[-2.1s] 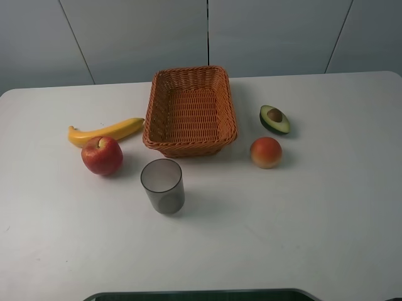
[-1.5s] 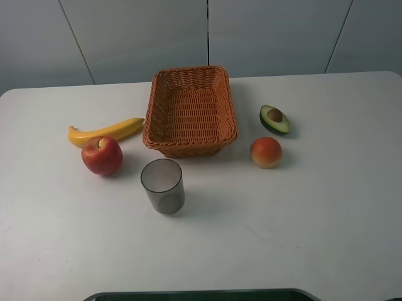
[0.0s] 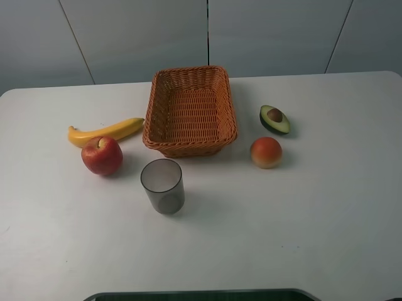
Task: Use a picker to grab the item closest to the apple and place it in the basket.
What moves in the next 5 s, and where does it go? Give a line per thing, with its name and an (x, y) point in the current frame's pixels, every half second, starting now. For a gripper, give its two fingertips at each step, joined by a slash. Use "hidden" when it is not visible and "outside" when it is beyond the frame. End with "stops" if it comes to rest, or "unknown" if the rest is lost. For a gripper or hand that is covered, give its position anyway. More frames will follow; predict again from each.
black robot gripper: outside (40, 101)/(45, 91) (84, 107)/(91, 102) (84, 128)/(91, 124) (85, 140)/(90, 134) (82, 147)/(88, 138) (82, 154)/(88, 139) (83, 152)/(89, 138) (84, 147)/(88, 137) stops

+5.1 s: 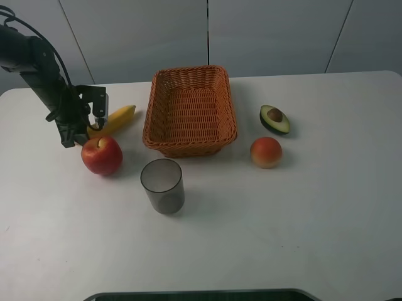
yellow banana: (106, 127) (99, 89) (119, 61) (142, 49) (163, 59) (172, 78) (176, 86) (182, 94) (184, 100) (191, 110) (196, 102)
black robot gripper: (85, 146)/(89, 136) (94, 113)/(92, 100) (124, 79)/(128, 69) (146, 59)/(159, 51) (156, 61)/(179, 55) (164, 78)/(187, 71) (168, 86)/(190, 79) (174, 93)/(196, 87) (176, 97)/(199, 91) (174, 101)/(203, 93) (170, 95)/(205, 90)

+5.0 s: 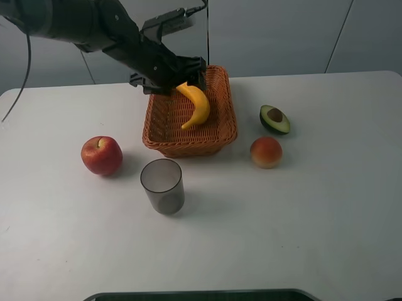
black robot gripper: (170, 95)/(205, 90) (109, 65)/(145, 65) (25, 50)/(66, 46) (0, 48)/(35, 45) outside outside outside outside outside outside outside

